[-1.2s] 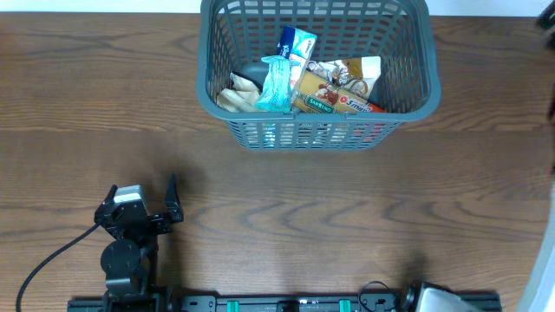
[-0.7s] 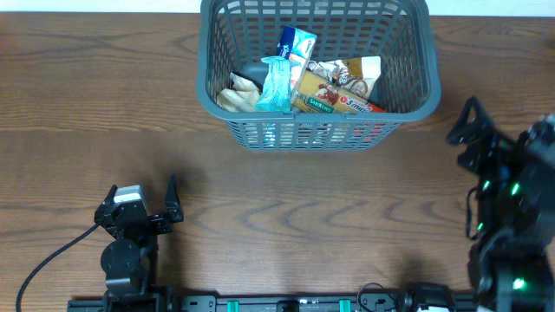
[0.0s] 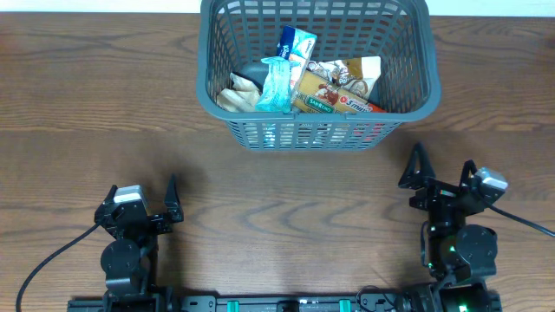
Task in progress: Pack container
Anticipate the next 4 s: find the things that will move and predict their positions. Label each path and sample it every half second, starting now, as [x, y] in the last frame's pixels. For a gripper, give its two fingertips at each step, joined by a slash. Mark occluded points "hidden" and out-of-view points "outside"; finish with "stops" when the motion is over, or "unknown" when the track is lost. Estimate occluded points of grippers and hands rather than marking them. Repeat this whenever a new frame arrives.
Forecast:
robot's right gripper: [422, 147]/[465, 161] [411, 158]/[457, 167] [402, 168]/[447, 175] [398, 174]/[442, 179] stops

